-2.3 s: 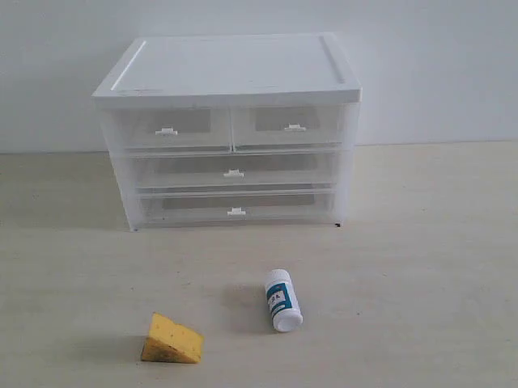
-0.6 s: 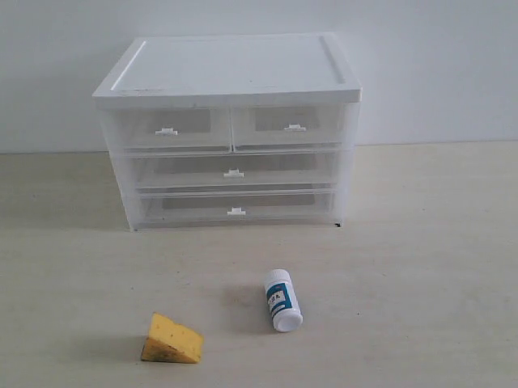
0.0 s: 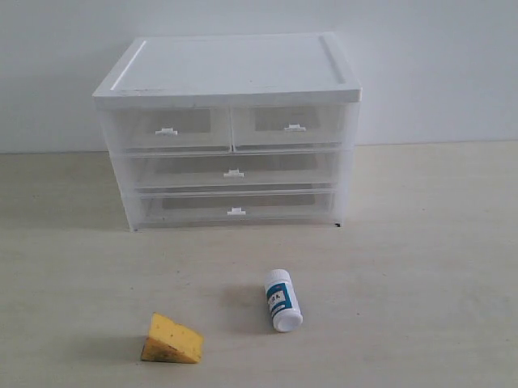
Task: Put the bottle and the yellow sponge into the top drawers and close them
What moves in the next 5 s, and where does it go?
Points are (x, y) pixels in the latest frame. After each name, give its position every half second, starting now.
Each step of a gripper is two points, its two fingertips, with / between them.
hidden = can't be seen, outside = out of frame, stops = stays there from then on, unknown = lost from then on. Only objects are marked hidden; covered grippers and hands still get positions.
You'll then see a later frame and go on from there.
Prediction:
robot's left gripper: outside (110, 162)/(112, 161) (136, 179)/(138, 178) (140, 179)/(143, 178) (141, 174)/(143, 172) (142, 169)/(144, 167) (142, 146)/(144, 145) (160, 135)/(163, 134) (165, 131)/(167, 130) (155, 133)/(158, 132) (160, 135)/(162, 134)
robot's right gripper: outside outside outside outside outside outside (321, 156)/(321, 156) (307, 120)/(307, 151) (298, 107)/(300, 138) (280, 118)/(282, 146) (280, 128)/(280, 129)

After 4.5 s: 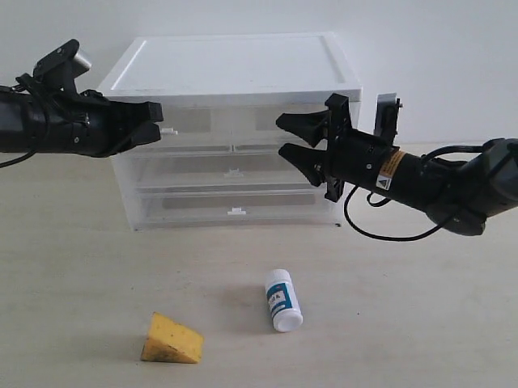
small clear plastic drawer: (287, 125) (287, 125) (293, 131) (295, 134) (296, 135) (295, 134) (293, 132) (292, 132) (295, 136) stops
robot's right gripper: (280, 118)/(282, 146) (280, 128)/(280, 129) (281, 138)/(282, 139) (292, 152)/(293, 154) (300, 143)/(306, 169) (299, 122)/(306, 151) (294, 121)/(297, 150) (295, 139)/(295, 140) (295, 176)/(295, 176) (289, 188)/(289, 188) (292, 149)/(299, 175)

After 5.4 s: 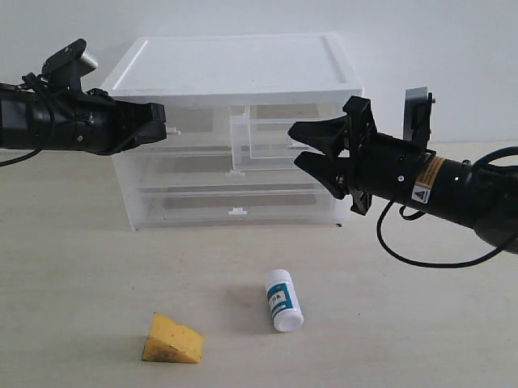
small clear plastic drawer: (295, 137) (295, 137) (295, 137) (295, 137) (295, 137) (296, 139) (297, 143) (298, 147) stops
robot's right gripper: (292, 129)/(297, 157) (296, 132)/(303, 161) (298, 131)/(305, 159) (301, 132)/(308, 160) (274, 132)/(284, 153) (282, 149)/(283, 151) (282, 164)/(282, 166) (279, 172)/(279, 173) (263, 179)/(277, 204) (259, 255)/(278, 265) (270, 284)/(295, 277)

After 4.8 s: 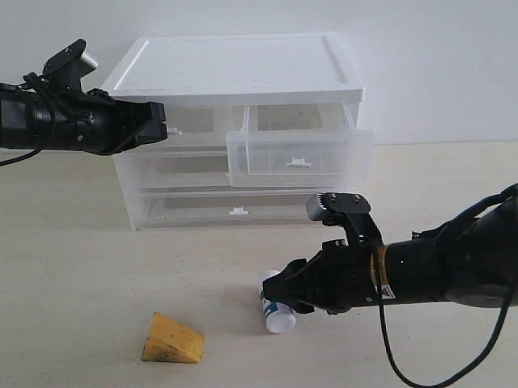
white bottle with blue label: (278, 302) (279, 302) (271, 276) (263, 249) (276, 156) (276, 104) (295, 98) (311, 129) (314, 137) (284, 145) (279, 154)
robot's right gripper: (262, 291)/(287, 286) (262, 287)/(287, 277) (264, 298)/(291, 289) (263, 300)/(285, 292) (244, 160)/(270, 153) (256, 93)/(283, 84) (281, 94)/(306, 86) (291, 102)/(331, 93) (353, 107)/(353, 107) (300, 78)/(300, 78) (327, 133)/(327, 133)

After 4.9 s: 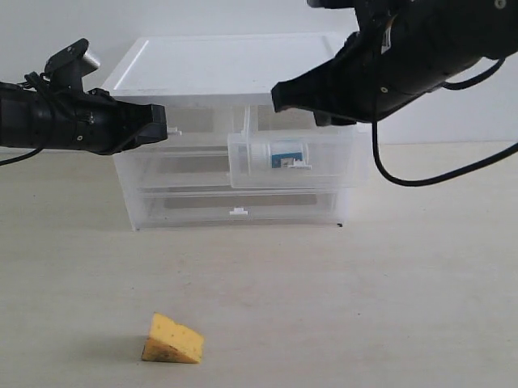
white bottle with blue label: (279, 154) (279, 154) (280, 145) (280, 137) (280, 129) (281, 123) (285, 122) stops
small clear plastic drawer: (299, 150) (299, 150) (298, 144) (295, 137) (292, 130) (292, 125) (295, 125) stops
robot's left gripper: (165, 134)/(167, 133) (165, 134)/(167, 133) (165, 134)/(167, 133) (165, 134)/(167, 133) (165, 134)/(167, 134) (165, 135)/(167, 134) (173, 142)/(175, 141) (174, 160)/(194, 136) (170, 155)/(179, 127) (178, 150)/(183, 126) (181, 138)/(182, 135)
robot's right gripper: (320, 117)/(321, 117) (330, 161)/(330, 161) (299, 146)/(299, 145) (300, 124)/(300, 124) (314, 113)/(314, 113) (337, 120)/(337, 120) (352, 156)/(352, 156) (324, 173)/(325, 173) stops

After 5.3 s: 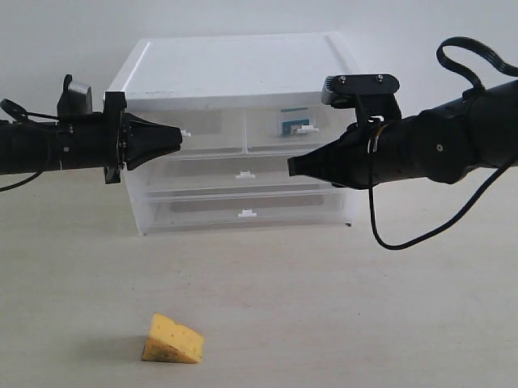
small clear plastic drawer: (183, 131) (183, 132) (179, 138) (174, 152) (170, 158) (166, 160) stops
robot's left gripper: (183, 139)/(183, 136) (183, 142)/(184, 139) (181, 149)/(182, 146) (174, 171)/(175, 169) (173, 187)/(174, 184) (164, 186)/(165, 182) (161, 202)/(168, 180) (123, 311)/(146, 300) (112, 310)/(138, 299) stops
robot's right gripper: (323, 170)/(324, 170) (317, 153)/(317, 153) (308, 147)/(308, 147) (308, 148)/(308, 148) (313, 151)/(313, 151) (329, 152)/(329, 152) (289, 209)/(290, 209) (214, 294)/(244, 266) (146, 344)/(178, 307) (144, 359)/(172, 322) (153, 362)/(171, 337)

